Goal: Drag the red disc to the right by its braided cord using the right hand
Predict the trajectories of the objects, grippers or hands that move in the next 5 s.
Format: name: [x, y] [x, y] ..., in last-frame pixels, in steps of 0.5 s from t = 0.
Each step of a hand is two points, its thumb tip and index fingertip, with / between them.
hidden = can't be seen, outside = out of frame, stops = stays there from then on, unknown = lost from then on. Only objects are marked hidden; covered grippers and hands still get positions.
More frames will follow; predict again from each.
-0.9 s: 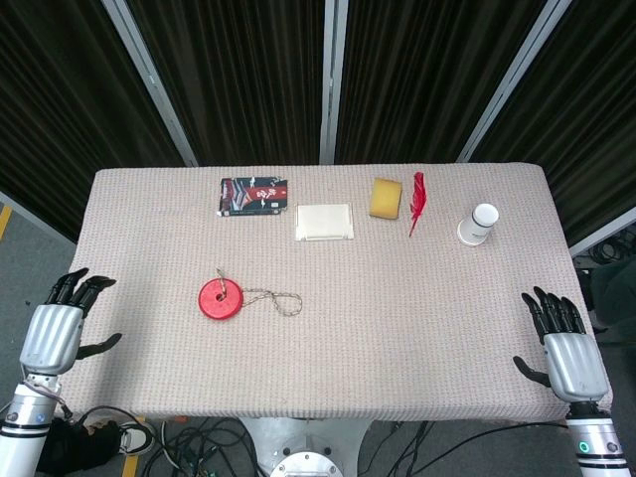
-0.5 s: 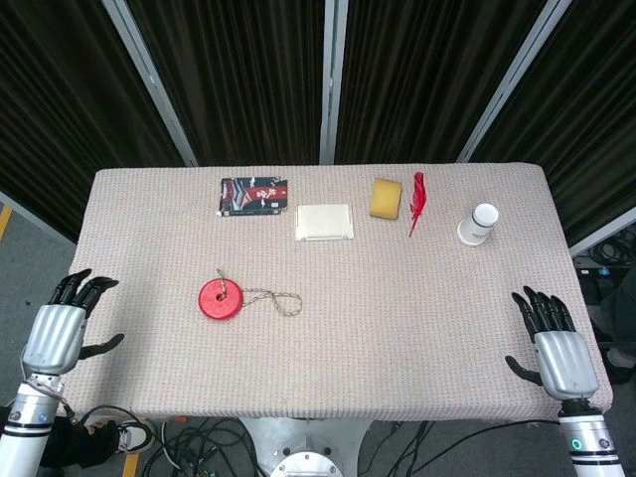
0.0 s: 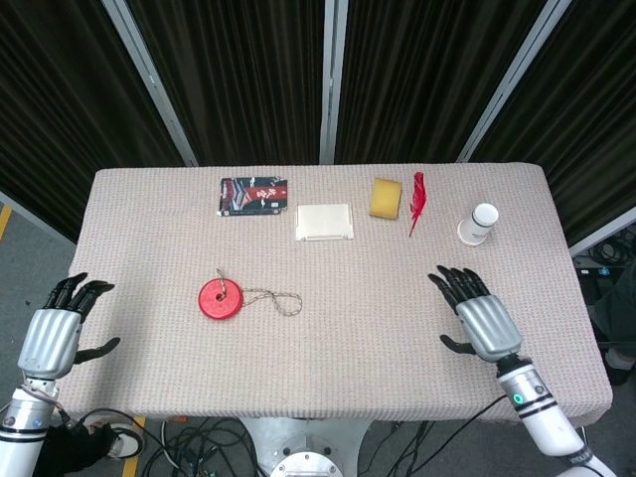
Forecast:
red disc with braided cord: [221, 299] [221, 299] [221, 299] [221, 299] [222, 300] [227, 302] [265, 303] [374, 297] [449, 291] [468, 289] [468, 289]
left robot hand: [119, 339]/[114, 285] [112, 341]/[106, 287] [102, 341]/[94, 287] [102, 341]/[93, 288] [101, 342]/[92, 288] [104, 343]/[96, 290] [109, 344]/[102, 291] [117, 345]/[112, 291] stops
right robot hand: [441, 337]/[429, 275] [332, 330]/[305, 279] [295, 335]/[269, 287] [291, 342]/[268, 294] [291, 342]/[269, 297] [302, 326]/[293, 301] [343, 307]/[339, 291] [454, 294]/[453, 281] [513, 289]/[513, 279] [500, 298]/[501, 266] [478, 313]/[481, 246]

